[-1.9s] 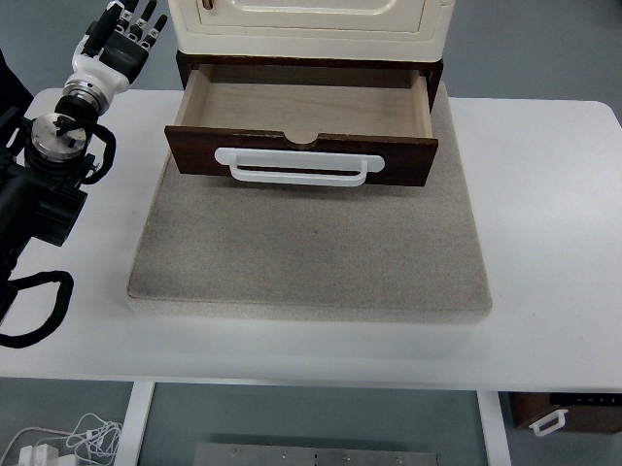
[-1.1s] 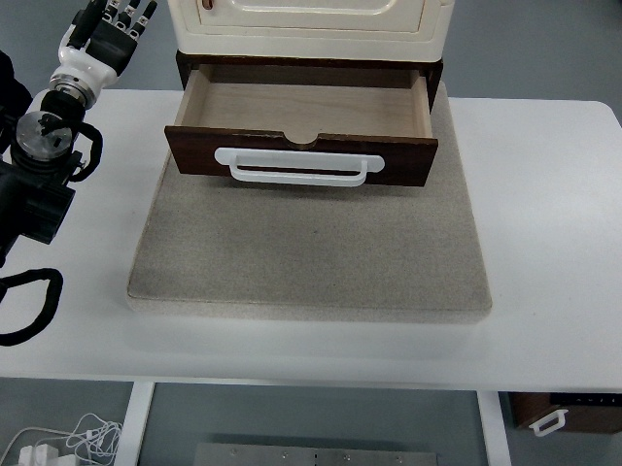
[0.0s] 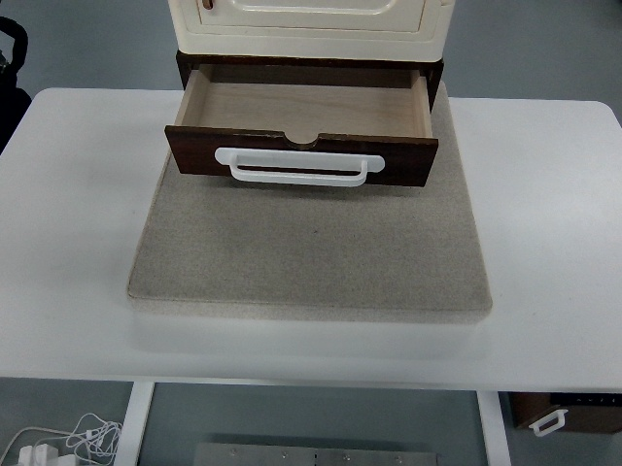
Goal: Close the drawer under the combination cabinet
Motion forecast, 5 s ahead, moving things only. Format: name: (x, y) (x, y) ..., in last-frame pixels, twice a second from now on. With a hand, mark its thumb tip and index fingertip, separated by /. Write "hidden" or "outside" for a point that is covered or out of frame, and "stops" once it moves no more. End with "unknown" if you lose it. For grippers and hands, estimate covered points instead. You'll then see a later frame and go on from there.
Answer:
black and white robot hand: outside outside outside outside (422, 31)/(477, 3) (429, 221)/(511, 121) (362, 311)/(441, 245) (319, 304)/(387, 248) (292, 291)/(350, 241) (290, 272)/(343, 222) (295, 260)/(346, 211)

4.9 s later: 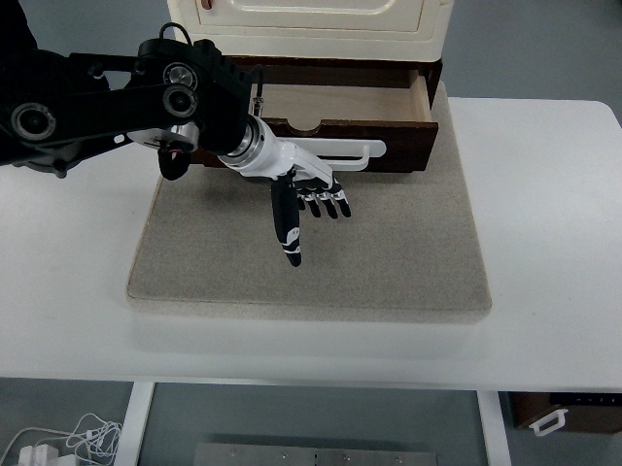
black and white robot hand: (296, 264)/(348, 216) (291, 243)/(338, 193) (287, 222)/(329, 171) (287, 203)/(325, 153) (279, 190)/(315, 140) (290, 199)/(330, 148) (360, 166)/(415, 103) outside outside outside outside

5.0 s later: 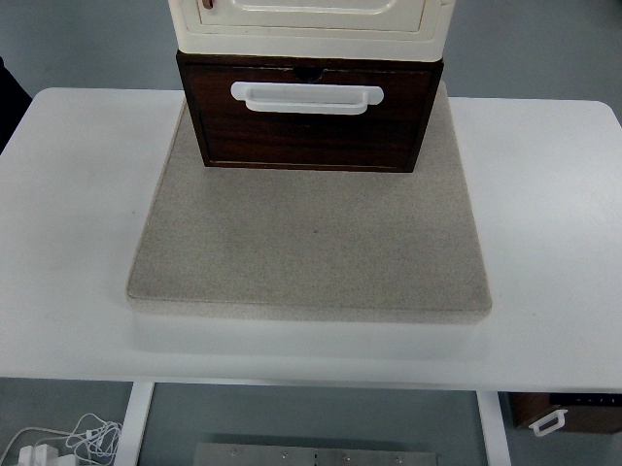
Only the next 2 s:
black and white robot hand: outside outside outside (84, 0)/(100, 0) (97, 0)/(112, 0)

